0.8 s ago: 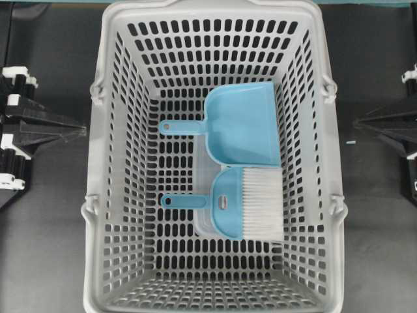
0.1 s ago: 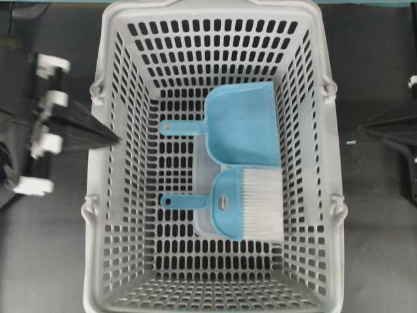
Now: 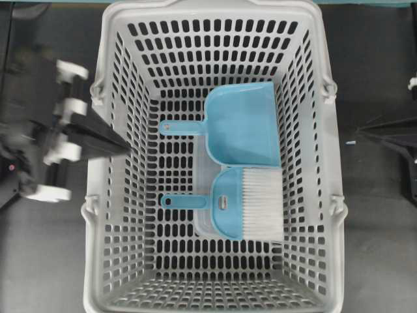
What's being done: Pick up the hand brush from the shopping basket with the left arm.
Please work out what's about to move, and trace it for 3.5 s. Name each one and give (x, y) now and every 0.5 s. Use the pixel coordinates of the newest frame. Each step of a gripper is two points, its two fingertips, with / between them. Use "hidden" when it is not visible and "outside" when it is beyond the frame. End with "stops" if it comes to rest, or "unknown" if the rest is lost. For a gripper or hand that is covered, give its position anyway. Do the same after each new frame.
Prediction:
blue hand brush with white bristles: (232, 203) (232, 203) (232, 203) (232, 203) (232, 203) (233, 203) (238, 198) (239, 166)
robot's left gripper: (134, 149)/(133, 154) (176, 167)/(175, 176) (189, 170)/(185, 219) (186, 181)/(183, 227) (185, 186)/(182, 229) (184, 202)/(183, 216) (186, 195)/(185, 210) (176, 168)/(175, 186)
robot's right gripper: (373, 133)/(372, 123) (375, 141)/(373, 111) (385, 156)/(382, 102) (391, 156)/(388, 103) (389, 158)/(386, 106) stops

